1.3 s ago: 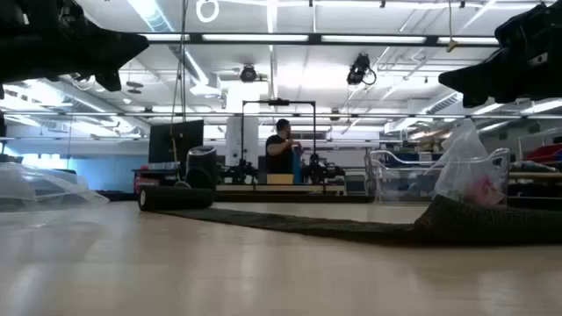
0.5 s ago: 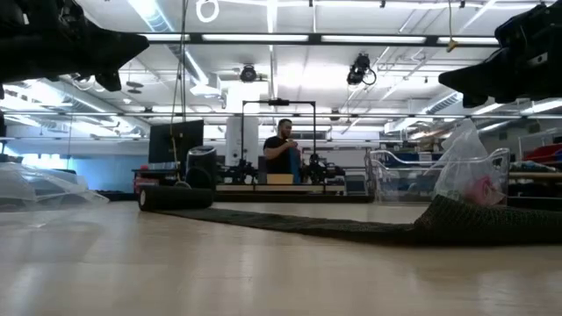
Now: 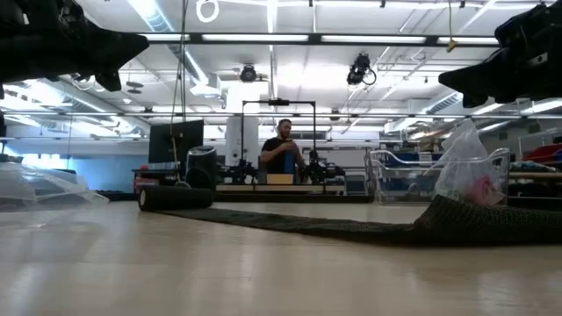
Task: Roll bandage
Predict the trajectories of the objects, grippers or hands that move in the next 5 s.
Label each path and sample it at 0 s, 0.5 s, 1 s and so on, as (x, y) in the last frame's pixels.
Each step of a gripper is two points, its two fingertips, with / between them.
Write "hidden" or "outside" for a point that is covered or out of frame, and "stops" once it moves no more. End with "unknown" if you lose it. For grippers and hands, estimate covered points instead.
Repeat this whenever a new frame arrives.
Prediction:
dark bandage roll: (373, 220) (373, 220) (373, 220) (373, 220) (373, 220) (373, 220) (373, 220) (373, 220) (373, 220) (374, 220) (404, 198)
robot's left gripper: (148, 43)/(147, 40) (148, 43)/(147, 40) (148, 43)/(147, 41) (147, 35)/(146, 32) (147, 36)/(147, 33) (146, 33)/(146, 30) (145, 29)/(144, 26) stops
robot's right gripper: (439, 82)/(438, 82) (440, 44)/(439, 45) (427, 28)/(427, 28) outside outside (368, 45)/(368, 49) (428, 138)/(428, 138) (464, 192)/(464, 193) (453, 208)/(453, 210) (465, 222)/(464, 222) (442, 142)/(442, 143)

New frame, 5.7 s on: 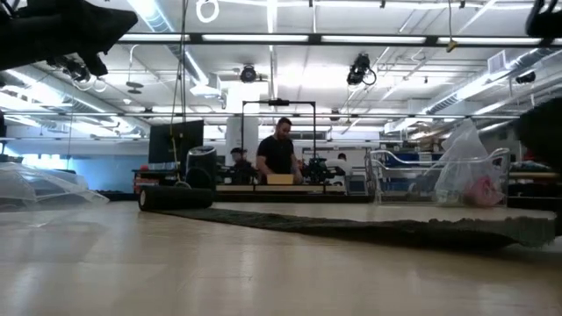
dark bandage roll: (382, 215) (370, 224) stops
robot's left gripper: (138, 18)/(137, 15) (125, 8)/(125, 4) (136, 23)/(134, 18) (147, 41)/(146, 37) (153, 59)/(152, 55) stops

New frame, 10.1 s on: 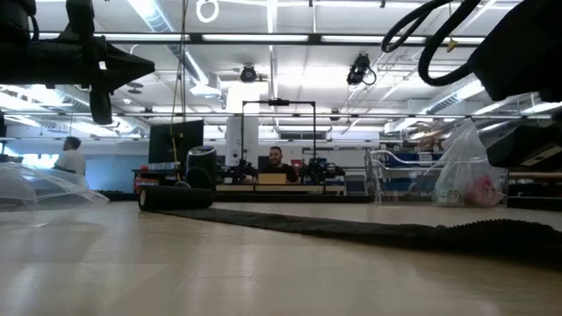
dark bandage roll: (372, 227) (380, 226) (387, 224) (382, 224) (371, 224) stops
robot's left gripper: (155, 69)/(154, 65) (155, 69)/(154, 65) (155, 69)/(154, 65) (155, 69)/(154, 65) (155, 69)/(154, 65) (155, 69)/(154, 65) (155, 68)/(154, 63) (150, 48)/(149, 43) (143, 64)/(143, 59) (155, 110)/(155, 109) (160, 168)/(172, 154)
robot's right gripper: outside outside outside outside outside outside outside outside outside (347, 1)/(347, 2) (349, 1)/(349, 2)

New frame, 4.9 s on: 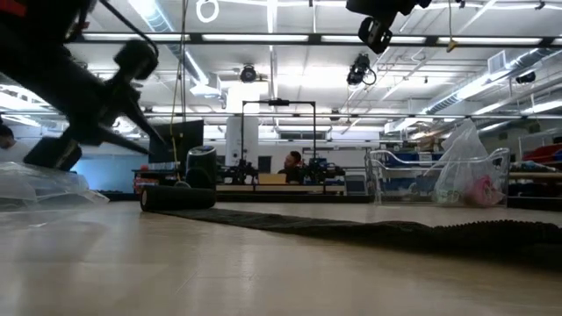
clear plastic bag: (37, 187) (44, 190) (47, 190) (47, 190) (48, 189) (49, 184) (53, 179) (57, 181) (61, 185) (69, 191) (77, 195)
robot's left gripper: (155, 158)/(165, 146) (181, 162)/(192, 145) (181, 138)/(185, 131) (110, 134)/(112, 133) (141, 164)/(156, 148) (141, 186)/(156, 171) (143, 195)/(158, 181) (149, 193)/(164, 179) (160, 192)/(174, 180) (176, 208)/(190, 196) (201, 179)/(203, 178)
robot's right gripper: (348, 4)/(348, 5) outside outside outside stops

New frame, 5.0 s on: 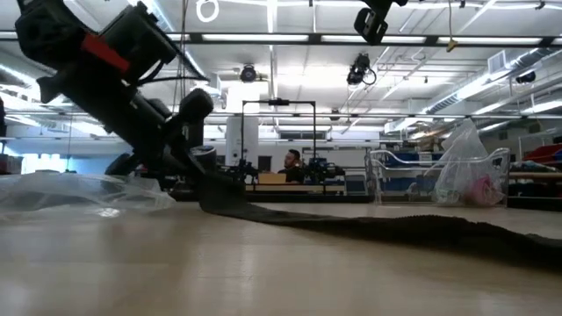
dark bandage roll: (378, 222) (338, 182) (293, 110) (249, 61) (220, 39) (239, 26) (241, 35) (251, 39) (261, 43) (278, 44) (277, 44)
robot's left gripper: (204, 176)/(205, 175) (241, 87)/(242, 86) outside outside outside outside outside outside outside outside outside
robot's right gripper: outside outside outside outside outside (289, 16)/(289, 33) (279, 32)/(277, 48) outside/(293, 18) (318, 9)/(312, 34) (317, 42)/(309, 67) (303, 85)/(297, 111)

